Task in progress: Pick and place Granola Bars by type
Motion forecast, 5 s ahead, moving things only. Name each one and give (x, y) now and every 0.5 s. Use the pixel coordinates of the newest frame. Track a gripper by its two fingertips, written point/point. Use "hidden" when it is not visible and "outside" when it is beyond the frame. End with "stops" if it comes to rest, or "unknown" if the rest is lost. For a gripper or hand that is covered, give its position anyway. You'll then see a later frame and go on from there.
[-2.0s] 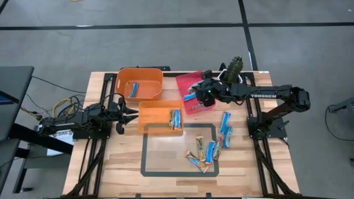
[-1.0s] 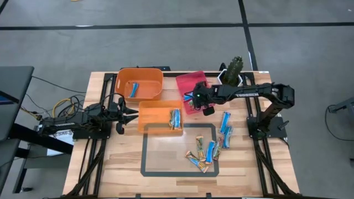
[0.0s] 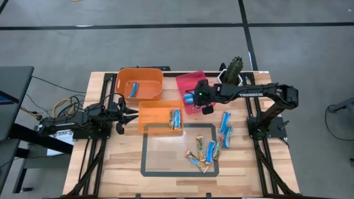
robot's right gripper: (198, 98)/(198, 95) (198, 99)/(200, 96) (197, 121)/(199, 121) (212, 139)/(215, 138) (223, 127)/(227, 126) (226, 122)/(230, 122) (223, 124)/(229, 125) (221, 123)/(229, 124) (218, 124)/(226, 124) (219, 125)/(222, 125) (217, 127)/(220, 127)

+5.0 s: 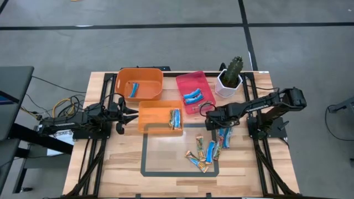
blue granola bar: (222, 125) (209, 124) (188, 116) (185, 108) (182, 103) (167, 89) (157, 83) (157, 80) (157, 80) (156, 81) (154, 83)
robot's left gripper: (139, 113)/(139, 116) (139, 113)/(139, 116) (139, 113)/(139, 116) (139, 113)/(139, 116) (139, 113)/(139, 116) (139, 112)/(139, 116) (139, 112)/(139, 115) (139, 112)/(139, 115) (138, 108)/(138, 109) (136, 101)/(135, 101) (144, 97)/(145, 98)
robot's right gripper: (217, 127)/(220, 127) (203, 125)/(205, 125) (186, 117)/(187, 117) (182, 110)/(183, 109) (182, 103)/(182, 103) (163, 89)/(164, 89) (154, 85)/(155, 85) (155, 83)/(156, 82) (155, 83)/(155, 82) (154, 83)/(155, 82) (152, 88)/(153, 87)

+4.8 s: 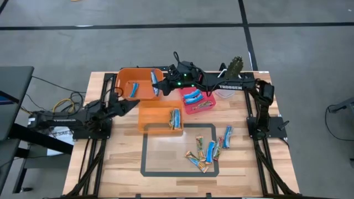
blue granola bar: (155, 83) (154, 84) (153, 85) (153, 85) (152, 84) (148, 80) (138, 78) (139, 78) (140, 80) (145, 92) (147, 97)
robot's left gripper: (140, 100)/(139, 101) (149, 94)/(151, 96) (155, 91)/(156, 94) (158, 90)/(160, 93) (157, 88)/(158, 88) (152, 82)/(153, 82) (139, 83)/(140, 83) (139, 82)/(140, 81) (139, 82)/(141, 82) (139, 80)/(142, 79) (146, 73)/(147, 73)
robot's right gripper: (153, 86)/(153, 85) (151, 88)/(152, 87) (151, 87)/(152, 86) (151, 89)/(151, 88) (151, 87)/(152, 86) (158, 81)/(161, 78) (160, 81)/(164, 79) stops

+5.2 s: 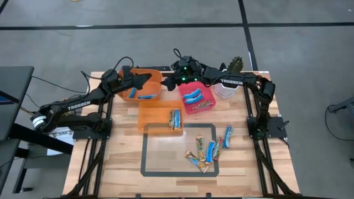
blue granola bar: (227, 137) (227, 137) (227, 137) (227, 137) (227, 137) (227, 137) (226, 137) (226, 137) (225, 137) (221, 133) (209, 115)
robot's left gripper: (150, 73)/(151, 74) (158, 77)/(159, 80) (158, 87)/(158, 90) (153, 102)/(151, 106) (153, 107)/(150, 111) stops
robot's right gripper: (161, 83)/(165, 80) (165, 89)/(168, 86) (184, 109)/(188, 104) (205, 132)/(212, 128) (221, 139)/(229, 138) (224, 137)/(232, 137) (223, 137)/(230, 137) (225, 137)/(228, 137) (225, 136)/(227, 136) (219, 133)/(220, 134) (207, 115)/(207, 116)

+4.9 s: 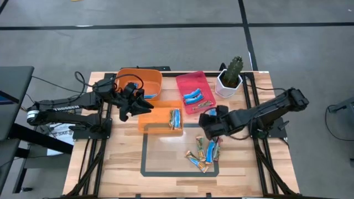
blue granola bar: (212, 119) (194, 99) (183, 100) (172, 100) (162, 100) (160, 98) (158, 97) (157, 94) (157, 96) (158, 104) (158, 104)
robot's left gripper: (153, 107)/(151, 110) (154, 105)/(152, 108) (155, 96)/(154, 99) (155, 91)/(154, 94) (155, 91)/(154, 94) (155, 92)/(154, 95) (155, 92)/(154, 95) (154, 91)/(154, 95) (155, 91)/(154, 95) (154, 91)/(154, 95) (157, 95)/(156, 99)
robot's right gripper: (209, 120)/(210, 120) (190, 101)/(191, 101) (177, 95)/(178, 95) (176, 91)/(177, 91) (158, 101)/(158, 100) (154, 98)/(155, 97) (155, 96)/(155, 96) (154, 93)/(154, 93) (153, 97)/(153, 97) (154, 106)/(154, 106) (154, 104)/(154, 104)

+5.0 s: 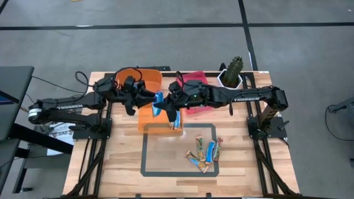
blue granola bar: (158, 104) (158, 104) (158, 104) (157, 103) (157, 102) (158, 98) (155, 91) (148, 82) (138, 77) (135, 79) (133, 82)
robot's left gripper: (157, 95)/(156, 99) (158, 97)/(156, 100) (158, 98)/(156, 102) (158, 99)/(157, 100) (158, 99)/(157, 99) (159, 98)/(159, 99) (158, 86)/(158, 86) (152, 76)/(152, 76) (140, 73)/(140, 73) (136, 73)/(137, 73) (135, 79)/(135, 79)
robot's right gripper: (154, 104)/(154, 104) (155, 105)/(155, 104) (154, 104)/(155, 103) (154, 103)/(154, 102) (154, 103)/(155, 101) (157, 106)/(159, 103) (160, 109)/(163, 105) (160, 110)/(163, 105) (162, 110)/(166, 105) stops

